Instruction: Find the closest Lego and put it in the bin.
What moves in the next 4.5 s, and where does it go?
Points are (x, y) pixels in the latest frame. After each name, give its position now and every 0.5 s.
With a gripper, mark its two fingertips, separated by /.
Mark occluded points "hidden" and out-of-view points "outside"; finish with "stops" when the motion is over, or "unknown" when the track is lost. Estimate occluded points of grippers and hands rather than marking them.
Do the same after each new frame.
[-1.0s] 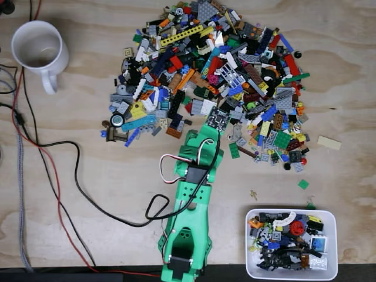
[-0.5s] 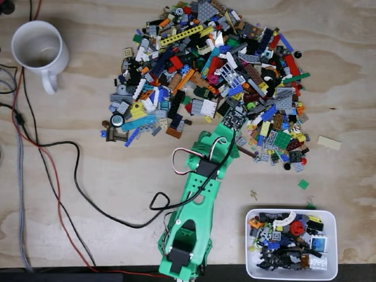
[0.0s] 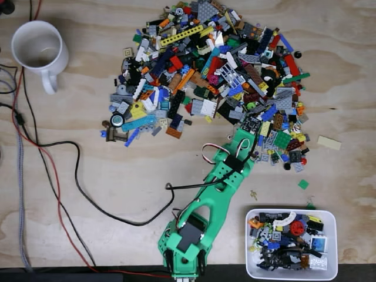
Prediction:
gripper: (230, 163)/(239, 169) (229, 157)/(240, 161) (234, 159)/(245, 163) (230, 152)/(241, 161) (228, 148)/(240, 157) (229, 149)/(237, 156) (242, 137)/(250, 144) (288, 191)/(292, 204) (288, 238)/(289, 252) (301, 208)/(306, 224)

